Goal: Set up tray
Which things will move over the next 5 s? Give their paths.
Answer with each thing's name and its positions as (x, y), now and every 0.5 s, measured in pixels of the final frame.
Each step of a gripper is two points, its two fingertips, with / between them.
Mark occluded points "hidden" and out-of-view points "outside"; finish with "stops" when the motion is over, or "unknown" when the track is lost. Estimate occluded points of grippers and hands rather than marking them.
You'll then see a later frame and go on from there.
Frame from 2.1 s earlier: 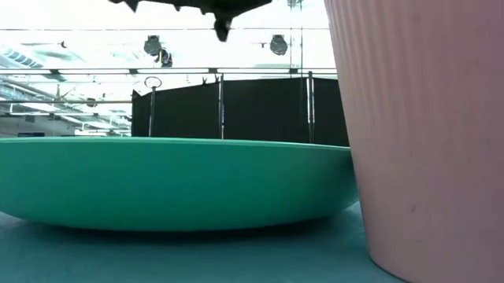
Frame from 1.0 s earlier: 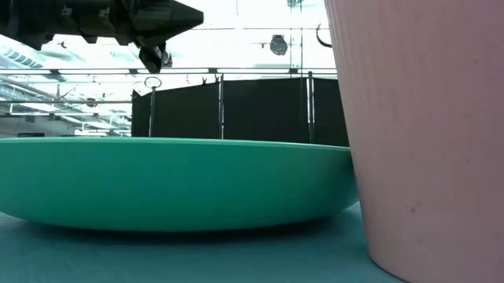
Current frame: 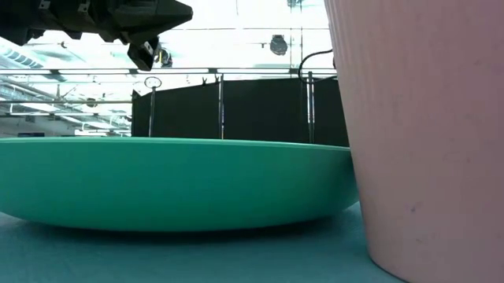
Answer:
teal ribbed bowl: hidden hidden (352, 126) (314, 82) (276, 54) (252, 59) (231, 71) (210, 82) (207, 92) (198, 103) (191, 111)
robot's left gripper: (190, 9)/(190, 9) (191, 12)/(189, 8) (188, 8)/(188, 7) (191, 12)/(189, 7) outside outside outside outside outside outside outside
robot's right gripper: (372, 144)/(376, 141) (374, 153)/(375, 153) (366, 127)/(366, 127) (330, 58)/(330, 58) (303, 10)/(303, 10) (261, 23)/(261, 23) (259, 46)/(259, 46) (267, 47)/(267, 47) (266, 60)/(266, 60) (268, 67)/(260, 70) (262, 46)/(246, 52)

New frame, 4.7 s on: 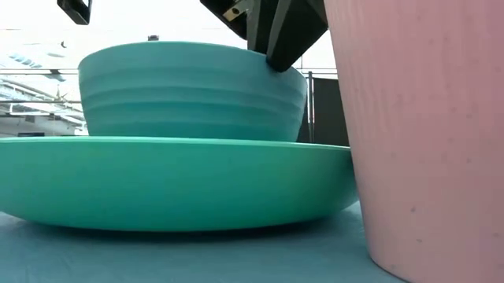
robot's left gripper: outside outside outside outside outside outside outside outside (44, 89)/(45, 89) outside outside
robot's right gripper: (266, 63)/(254, 69) outside outside outside outside outside (465, 9)/(465, 9) stops

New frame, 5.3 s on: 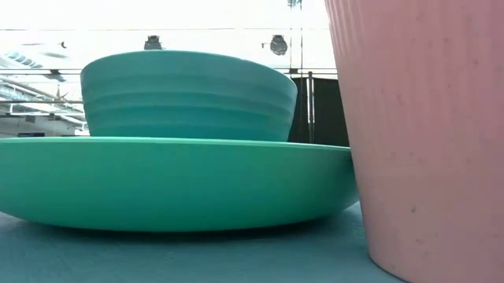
orange-handled fork: hidden hidden hidden hidden hidden hidden hidden (4, 101) (60, 104) (124, 97) (164, 88)
robot's left gripper: outside outside outside outside outside outside outside outside (74, 108)/(74, 109) (140, 95)/(140, 95) (177, 84)/(176, 84)

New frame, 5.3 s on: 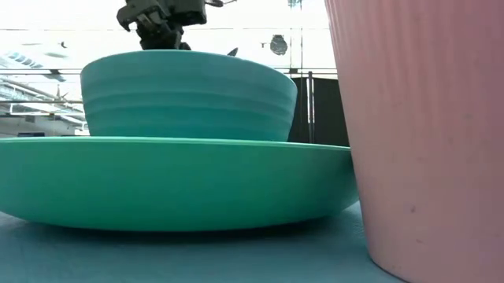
robot's left gripper: (189, 85)/(189, 85) (190, 123)/(190, 122) (197, 144)/(196, 143) (203, 143)/(202, 143) (201, 169)/(200, 169) (209, 167)/(208, 167) (214, 168)/(213, 168) (213, 169)/(212, 168) (215, 169)/(213, 169) (212, 170)/(211, 170) (187, 158)/(187, 158)

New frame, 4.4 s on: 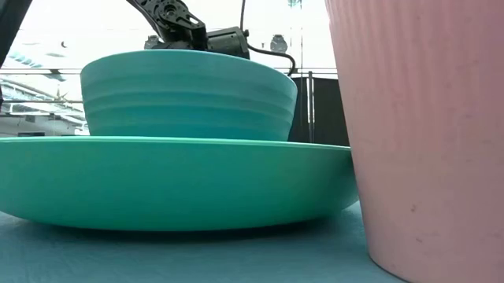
robot's left gripper: (215, 170)/(213, 170) (195, 158)/(195, 158) (162, 139)/(162, 139) (94, 116)/(95, 115) outside outside outside outside outside outside outside

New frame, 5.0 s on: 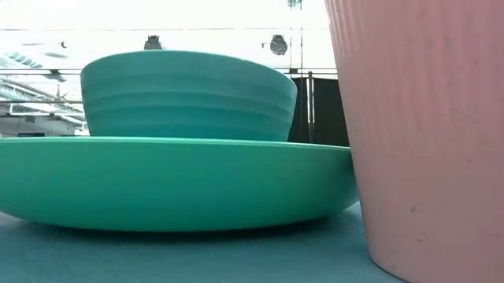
robot's left gripper: outside outside outside (72, 86)/(74, 86) (144, 91)/(144, 91) (166, 97)/(164, 95) (164, 126)/(161, 124) (161, 148)/(158, 146) (172, 155)/(169, 153) (180, 162)/(177, 160) (174, 176)/(171, 175)

